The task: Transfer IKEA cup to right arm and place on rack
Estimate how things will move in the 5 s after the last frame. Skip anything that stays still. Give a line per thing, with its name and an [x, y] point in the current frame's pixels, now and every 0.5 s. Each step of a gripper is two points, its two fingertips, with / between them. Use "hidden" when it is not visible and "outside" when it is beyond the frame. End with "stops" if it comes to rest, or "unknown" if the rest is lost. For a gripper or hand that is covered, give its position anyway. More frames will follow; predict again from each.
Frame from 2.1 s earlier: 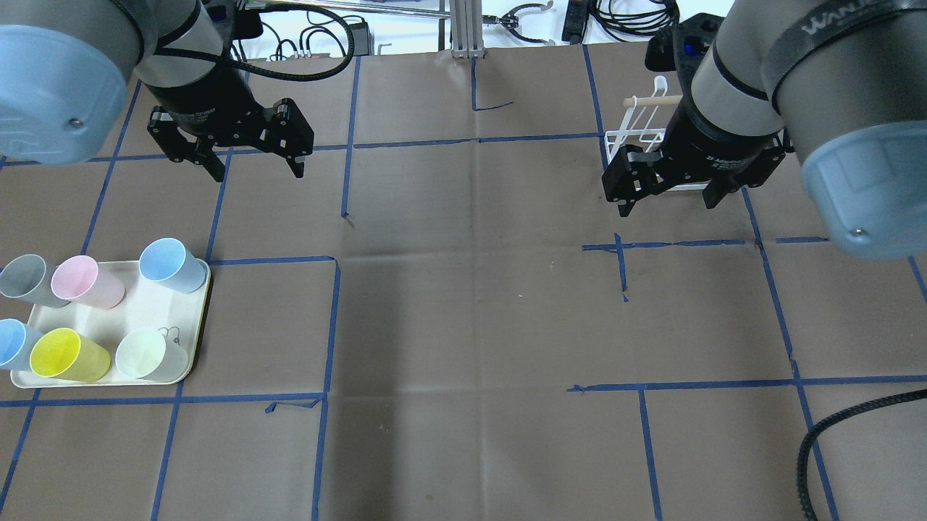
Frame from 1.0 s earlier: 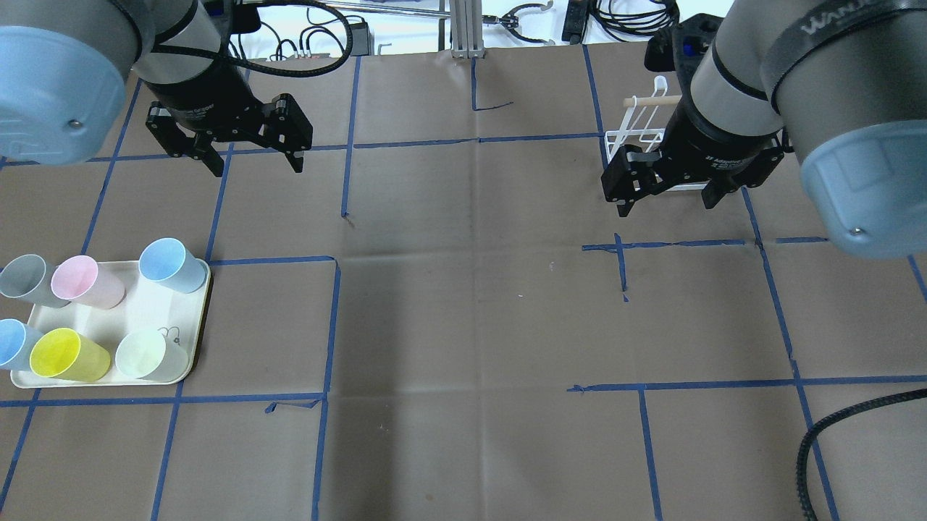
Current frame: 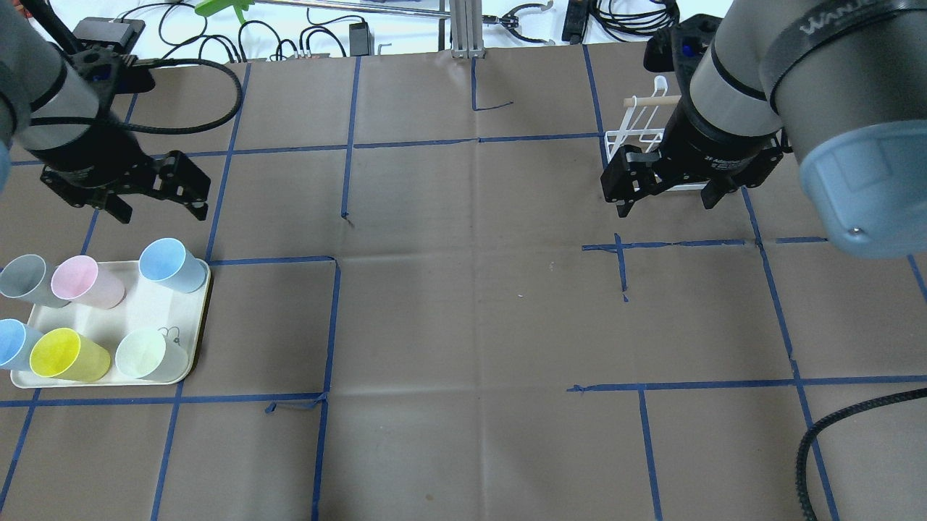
light blue cup: [172, 265] [172, 265] [172, 265] [172, 265] [172, 265] [171, 266] [167, 268] [164, 270] [141, 244] [104, 196] [140, 167]
robot's left gripper: [134, 217]/[204, 214] [65, 231]/[132, 228] [88, 233]/[150, 230] [131, 245]/[186, 242] [154, 259]/[205, 255] [162, 278]/[212, 274] [161, 281]/[207, 278] [181, 276]/[192, 276] [164, 245]/[165, 245] [124, 194]/[126, 194] [139, 172]/[141, 172]
robot's right gripper: [623, 210]/[701, 203] [622, 210]/[699, 204] [621, 211]/[698, 204] [620, 212]/[697, 206] [620, 212]/[697, 206] [619, 212]/[696, 206] [619, 213]/[696, 206] [619, 213]/[695, 207] [618, 211]/[694, 205] [612, 175]/[688, 170] [567, 130]/[638, 133]

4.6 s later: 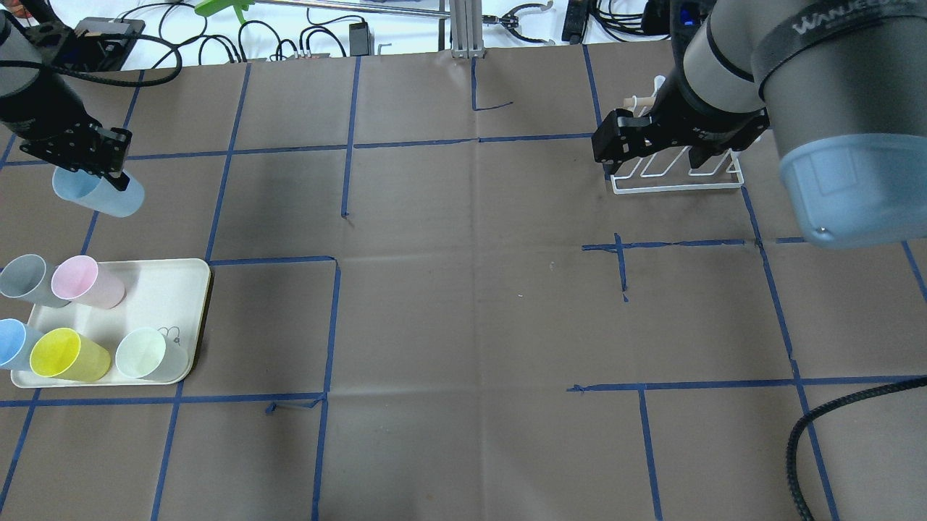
light blue cup: [98, 190] [147, 164] [196, 137] [314, 104] [387, 91] [424, 109] [445, 105] [455, 100] stops
robot's left gripper: [122, 188]/[124, 188] [149, 166]/[151, 166] [248, 125]/[249, 125] [340, 101]/[341, 101] [397, 109]/[399, 110] [450, 128]/[451, 129] [467, 116]/[468, 117] stops
robot's right gripper: [611, 168]/[687, 163] [552, 125]/[621, 130] [512, 91]/[569, 126] [519, 53]/[554, 116] [530, 17]/[540, 92] [533, 16]/[532, 88] [530, 61]/[528, 126] [525, 75]/[524, 137] [503, 74]/[505, 136] [477, 81]/[482, 142] [474, 70]/[478, 130]

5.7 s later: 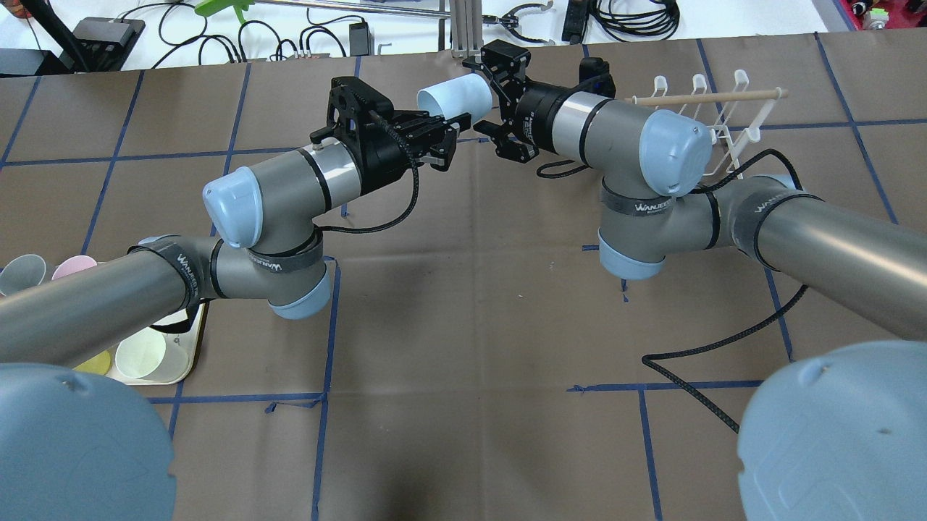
light blue cup: [455, 100] [455, 100] [455, 100] [455, 100] [455, 100] [455, 100] [455, 100] [454, 102] [453, 103] [462, 95] [485, 82]
robot's left gripper: [467, 117]/[469, 118] [467, 118]/[469, 118] [468, 117]/[469, 118] [468, 118]/[469, 119] [468, 118]/[469, 118] [468, 117]/[469, 118] [468, 117]/[469, 117] [460, 111]/[477, 122] [442, 106]/[481, 127] [381, 109]/[422, 128] [309, 114]/[350, 123]
robot's right gripper: [469, 64]/[478, 123] [466, 70]/[476, 128] [462, 74]/[472, 132] [460, 70]/[470, 127] [460, 71]/[470, 129] [460, 73]/[469, 126] [459, 74]/[466, 119] [458, 75]/[465, 116] [458, 74]/[465, 115] [461, 65]/[468, 107] [488, 48]/[507, 80]

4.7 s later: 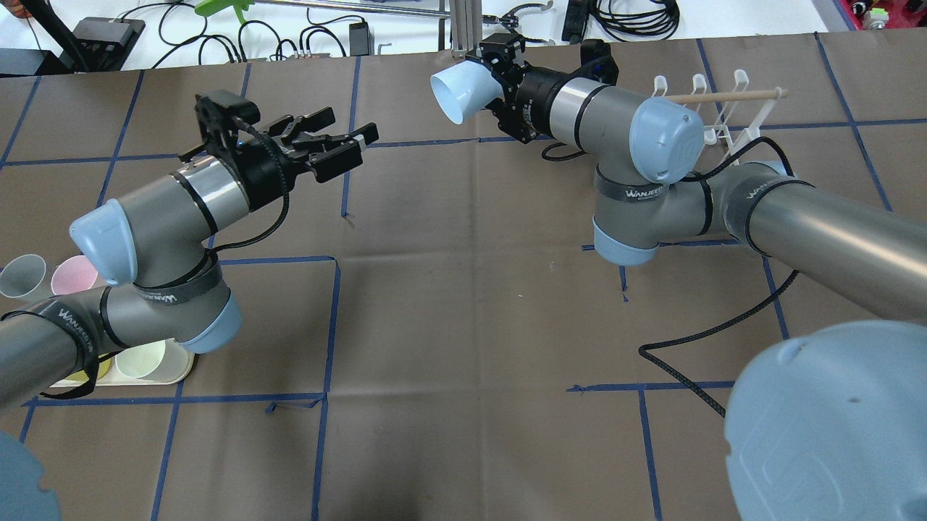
light blue cup: [466, 90] [502, 73] [570, 43] [651, 29] [682, 36] [677, 48] [672, 59] [668, 69] stops
robot's left gripper: [339, 113]/[379, 128] [293, 113]/[335, 115] [276, 109]/[324, 100] [272, 151]/[332, 146] [219, 171]/[290, 168] [206, 171]/[279, 167] [147, 199]/[219, 192] [86, 270]/[155, 262] [62, 311]/[127, 303] [86, 320]/[147, 315] [123, 341]/[180, 338]
robot's right gripper: [471, 57]/[480, 97] [508, 37]/[532, 63] [570, 5]/[604, 15] [637, 3]/[677, 1] [666, 17]/[706, 15] [663, 32]/[701, 32] [657, 47]/[694, 46] [652, 51]/[689, 50] [653, 46]/[689, 45] [651, 45]/[687, 45] [645, 46]/[681, 45]

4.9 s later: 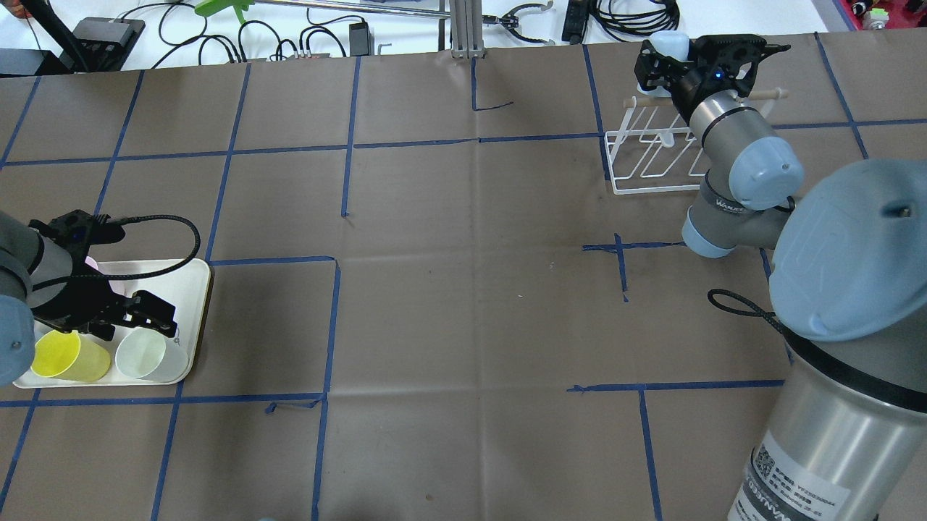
light blue cup: [662, 64] [661, 68] [656, 77] [655, 85] [655, 85] [655, 85] [655, 85] [655, 85] [655, 85] [655, 85] hidden
pale greenish-white cup: [152, 355] [152, 355] [152, 355] [152, 355] [152, 355] [144, 345] [107, 313] [67, 243] [93, 166] [171, 106] [270, 65]
robot's left gripper: [115, 335]/[173, 331] [134, 349]/[189, 345] [146, 355]/[199, 352] [150, 357]/[201, 353] [162, 354]/[194, 352] [174, 349]/[176, 349] [132, 313]/[135, 313] [77, 233]/[80, 233] [104, 169]/[106, 169] [216, 90]/[218, 90] [292, 65]/[294, 66]
robot's right gripper: [647, 45]/[683, 44] [645, 48]/[680, 47] [642, 48]/[686, 47] [640, 48]/[691, 47] [641, 44]/[692, 43] [644, 21]/[697, 19] [642, 1]/outside outside outside outside/[563, 23] outside/[548, 36]

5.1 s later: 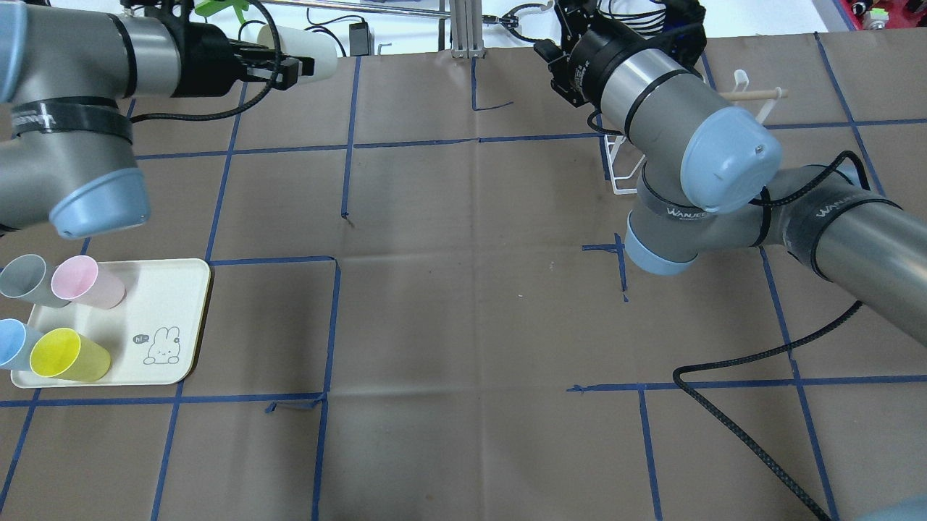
pale greenish-white cup: [300, 54] [382, 63] [410, 88] [427, 97] [440, 99] stops
robot's left gripper: [318, 66]/[320, 66] [399, 80]/[401, 81] [425, 109]/[426, 111] [440, 115]/[442, 116] [452, 116]/[454, 117] stops
robot's right gripper: outside/[537, 43] outside/[502, 66] [508, 18]/[494, 89] [504, 53]/[494, 119] [488, 72]/[486, 134] [477, 70]/[477, 131] [465, 71]/[466, 132] [454, 72]/[457, 133] [452, 71]/[455, 131] [446, 74]/[450, 133] [442, 75]/[445, 129]

